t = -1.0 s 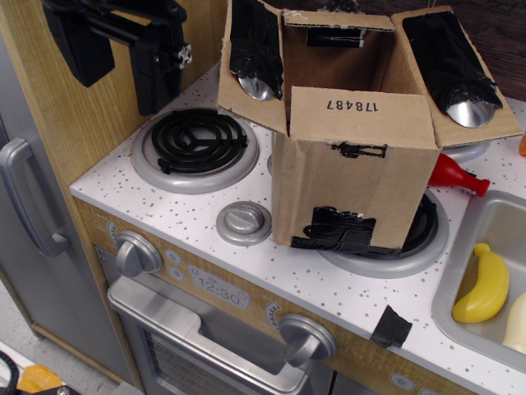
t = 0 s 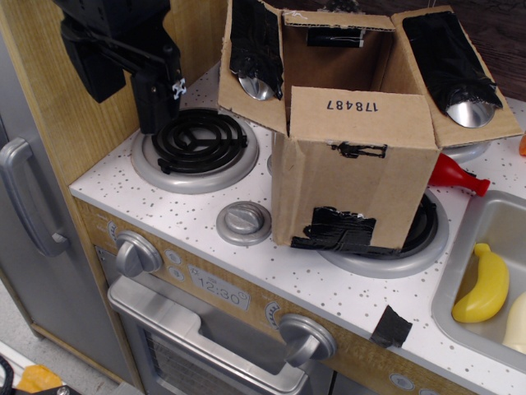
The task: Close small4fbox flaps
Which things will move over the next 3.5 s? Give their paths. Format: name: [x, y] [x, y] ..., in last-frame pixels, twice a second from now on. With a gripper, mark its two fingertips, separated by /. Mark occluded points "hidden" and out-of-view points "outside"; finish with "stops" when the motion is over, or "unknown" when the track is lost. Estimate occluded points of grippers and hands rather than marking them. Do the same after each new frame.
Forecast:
black robot gripper: [100, 100]/[150, 132] [123, 87]/[168, 117] [154, 55]/[196, 86] [189, 27]/[234, 59] [229, 20]/[275, 53] [266, 37]/[313, 68] [298, 62]/[345, 94] [306, 89]/[353, 116]

